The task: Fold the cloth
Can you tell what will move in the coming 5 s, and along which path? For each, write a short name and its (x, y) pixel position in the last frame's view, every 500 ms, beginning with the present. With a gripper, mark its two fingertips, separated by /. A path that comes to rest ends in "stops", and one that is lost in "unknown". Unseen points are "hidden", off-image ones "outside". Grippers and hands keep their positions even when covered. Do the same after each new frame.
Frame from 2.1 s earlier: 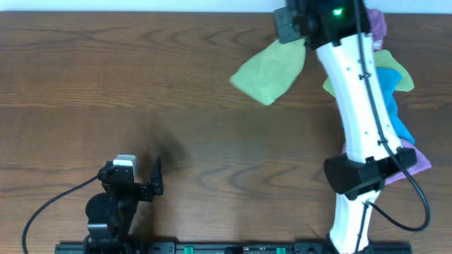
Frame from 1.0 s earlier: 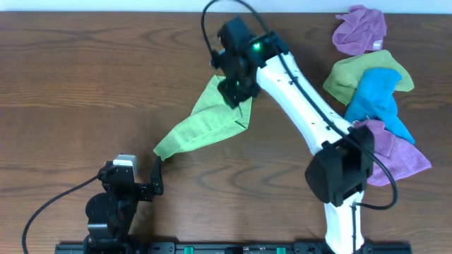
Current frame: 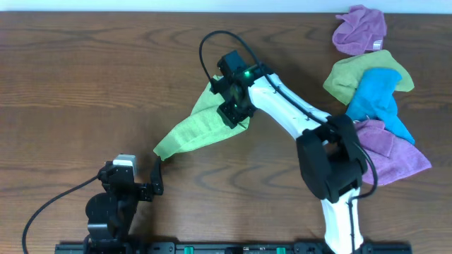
light green cloth: (212, 121) (212, 120) (209, 118) (202, 116) (196, 114) (197, 115) (202, 117) (202, 117) (202, 117) (203, 120) (204, 123)
robot's right gripper: (226, 123)/(239, 113) (233, 113)/(233, 113) (183, 74)/(183, 74) (183, 106)/(202, 91) (205, 116)/(217, 103) (216, 114)/(216, 114) (218, 112)/(218, 112) (215, 113)/(220, 108) (216, 117)/(220, 112) (221, 122)/(221, 122) (218, 152)/(218, 152)

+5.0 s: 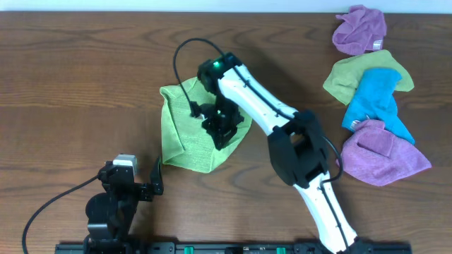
robot's left gripper: (125, 155)/(159, 158) (125, 155)/(159, 158) (124, 155)/(159, 158) (124, 155)/(159, 158) (125, 155)/(159, 158) (123, 139)/(160, 146) (137, 131)/(172, 145) (144, 74)/(177, 82) (163, 70)/(191, 78) (184, 89)/(184, 89) (185, 99)/(185, 99)
robot's right gripper: (218, 152)/(218, 152) (215, 161)/(215, 161) (228, 157)/(228, 157) (229, 163)/(243, 150) (258, 157)/(282, 139) (265, 187)/(297, 163) (254, 173)/(286, 149) (260, 137)/(296, 120) (277, 114)/(309, 107) (292, 112)/(292, 112) (292, 112)/(292, 112)

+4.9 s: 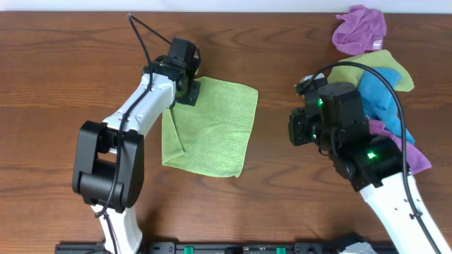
light green cloth: (208, 126) (208, 126) (207, 124) (206, 123) (205, 123) (204, 123) (203, 124) (203, 122) (215, 116) (221, 114) (220, 114)
robot's left gripper: (184, 94)/(185, 94) (188, 99)/(188, 99) (184, 85)/(185, 85) (170, 79)/(170, 79) (171, 79)/(172, 79) (167, 91)/(167, 91) (169, 98)/(170, 98) (169, 99)/(170, 99) (170, 101)/(170, 101) (171, 92)/(172, 92) (171, 74)/(171, 74)
robot's right gripper: (293, 112)/(293, 112) (292, 112)/(292, 112) (285, 120)/(285, 120) (246, 139)/(246, 139) (236, 155)/(236, 155) (236, 135)/(236, 135) (240, 128)/(240, 128) (239, 121)/(239, 121) (255, 103)/(255, 103) (257, 107)/(257, 107) (265, 89)/(265, 89)

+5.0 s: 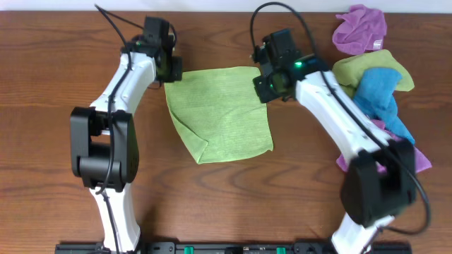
robot's left gripper: (171, 73)/(171, 73) (211, 114)/(211, 114) (211, 139)/(212, 140) (199, 145)/(199, 145) (203, 133)/(203, 134) (209, 137)/(209, 137) (202, 150)/(202, 150) (187, 161)/(187, 162) (202, 131)/(203, 131) (206, 140)/(207, 141) (205, 139)/(205, 140)
robot's right gripper: (267, 88)/(267, 88) (311, 111)/(311, 111) (307, 152)/(307, 152) (304, 142)/(304, 142) (303, 142)/(303, 142) (302, 139)/(302, 139) stops

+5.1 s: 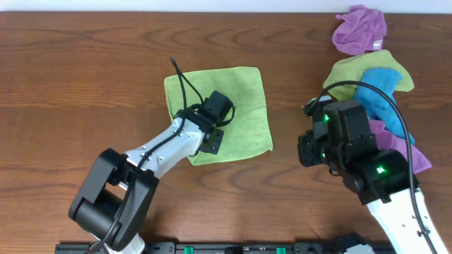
light green cloth: (219, 114) (219, 114) (219, 114) (219, 114) (218, 116) (215, 122) (210, 129) stops
robot's left gripper: (203, 141)/(204, 141) (190, 153)/(191, 153) (197, 142)/(197, 142) (201, 144)/(202, 144) (200, 149)/(200, 149) (190, 156)/(190, 157) (183, 162)/(184, 162) (169, 161)/(179, 165) (173, 173)/(181, 175) (169, 169)/(176, 170) (174, 170)/(184, 174)
robot's right gripper: (303, 136)/(303, 136) (303, 136)/(303, 136) (303, 135)/(303, 135) (303, 135)/(303, 135) (292, 135)/(292, 135) (291, 135)/(291, 135) (291, 135)/(291, 135) (285, 139)/(304, 135) (278, 152)/(295, 147) (276, 156)/(291, 151) (275, 155)/(291, 150)

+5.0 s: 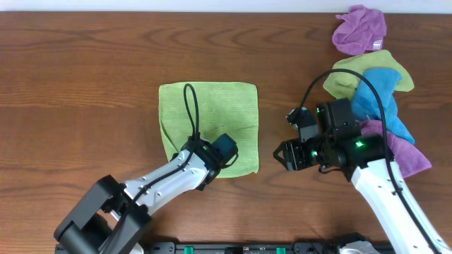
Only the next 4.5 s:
robot's left gripper: (174, 170)/(184, 174) (171, 169)/(180, 173) (170, 168)/(177, 171) (162, 176)/(169, 177) (164, 178)/(174, 178) (141, 162)/(155, 156) (139, 171)/(152, 161) (153, 179)/(165, 167) (153, 171)/(164, 160) (154, 163)/(162, 155)
robot's right gripper: (275, 155)/(291, 150) (275, 154)/(291, 150) (275, 154)/(291, 150) (275, 155)/(290, 151) (275, 155)/(290, 150) (292, 151)/(310, 147) (278, 165)/(293, 165) (258, 173)/(272, 176) (255, 170)/(268, 173) (251, 168)/(260, 171)

